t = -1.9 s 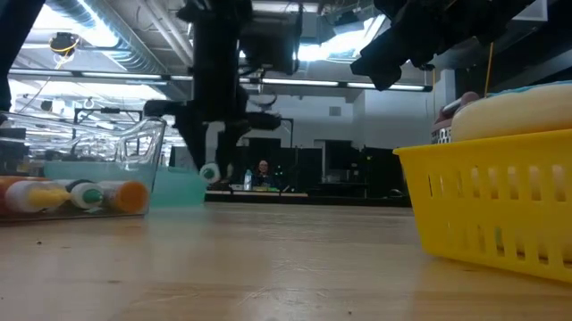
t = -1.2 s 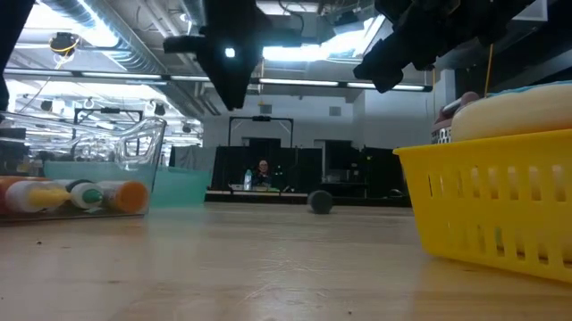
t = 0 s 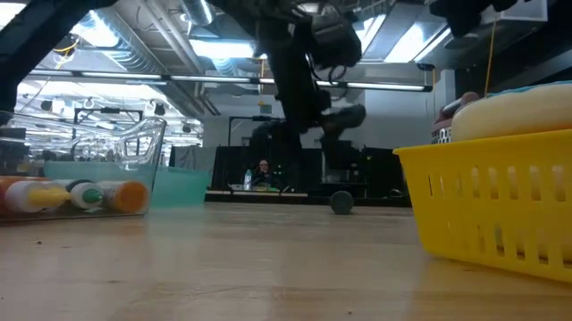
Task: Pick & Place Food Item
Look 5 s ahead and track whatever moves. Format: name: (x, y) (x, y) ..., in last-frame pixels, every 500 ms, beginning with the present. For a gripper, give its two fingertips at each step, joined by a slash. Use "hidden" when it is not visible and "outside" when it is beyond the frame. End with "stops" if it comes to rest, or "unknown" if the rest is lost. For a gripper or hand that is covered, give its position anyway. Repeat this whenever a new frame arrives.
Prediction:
green and white glue bottle: (341, 202) (345, 202) (345, 201) (344, 200) (291, 149) (203, 65) (73, 44) (26, 82) (2, 130) (20, 144) (39, 157)
robot's left gripper: (308, 170)/(331, 168) (334, 190)/(359, 185) (334, 224)/(360, 219) (337, 227)/(348, 226) (298, 170)/(307, 172) (226, 77)/(237, 75) (56, 47)/(68, 47) outside outside (5, 148)/(34, 160) outside
robot's right gripper: outside/(426, 12) (448, 0)/(434, 16) (447, 1)/(433, 17) (447, 1)/(433, 17) (447, 1)/(433, 17) outside/(432, 10) outside/(433, 8) outside/(433, 8) outside/(429, 14) (441, 1)/(427, 17) outside

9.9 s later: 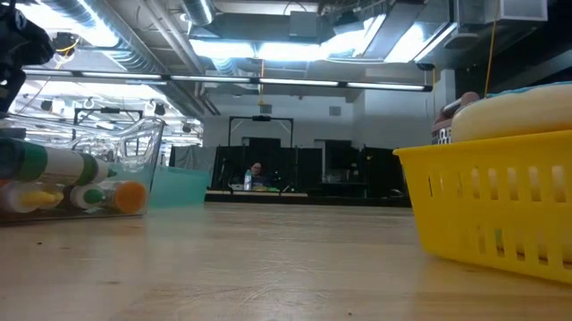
robot's left gripper: outside (62, 6)/outside (131, 3)/outside (132, 7)/outside (133, 8)/outside (133, 9)/outside (119, 47)/(83, 27) stops

